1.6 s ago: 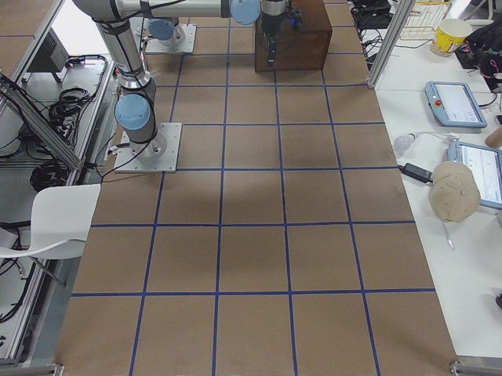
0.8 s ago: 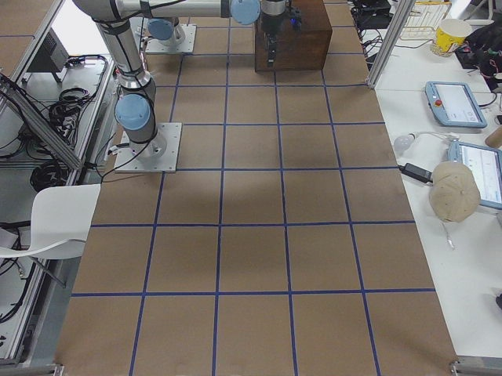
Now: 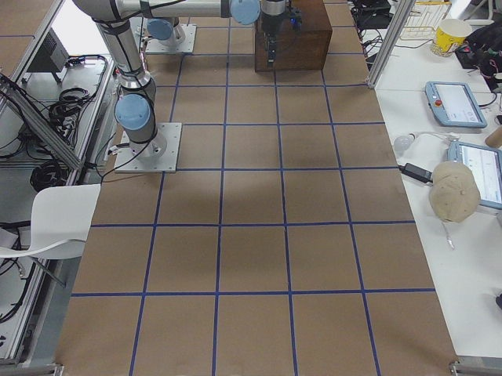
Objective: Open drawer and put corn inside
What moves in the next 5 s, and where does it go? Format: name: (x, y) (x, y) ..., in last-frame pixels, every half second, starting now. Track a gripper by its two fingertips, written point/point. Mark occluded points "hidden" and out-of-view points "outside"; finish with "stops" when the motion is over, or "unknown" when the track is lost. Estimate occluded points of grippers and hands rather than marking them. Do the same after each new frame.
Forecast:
robot's left gripper: outside outside outside outside outside/(273, 1) (274, 4)/(274, 9) (275, 10)/(275, 13) (274, 11)/(275, 14) (274, 12)/(275, 15) (273, 15)/(274, 17) (273, 16)/(274, 19)

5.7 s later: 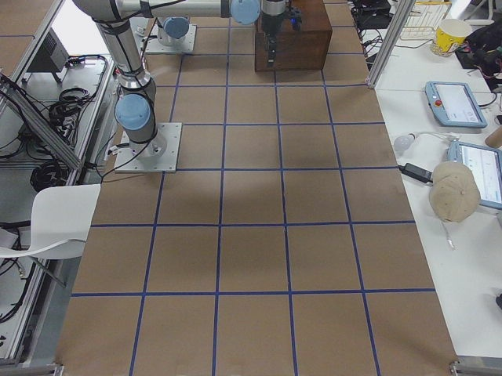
robot's left gripper: (273, 13)/(274, 16) (271, 9)/(273, 12) (270, 7)/(272, 10) (270, 4)/(271, 7) (270, 1)/(271, 5) outside outside/(262, 3) (260, 6)/(256, 11) (259, 8)/(254, 13) (258, 9)/(255, 13) (258, 9)/(257, 10)

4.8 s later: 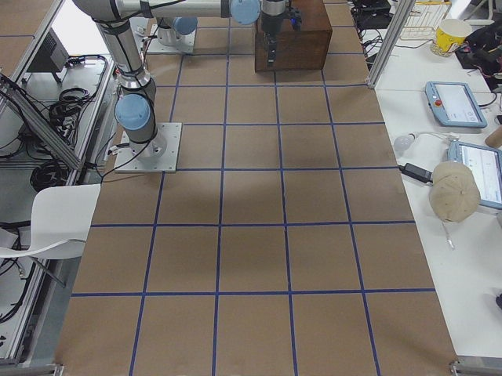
robot's left gripper: (258, 10)/(256, 12) (261, 3)/(260, 4) outside outside outside (274, 4)/(275, 6) (272, 8)/(273, 10) (272, 4)/(275, 10) outside/(275, 5) outside outside

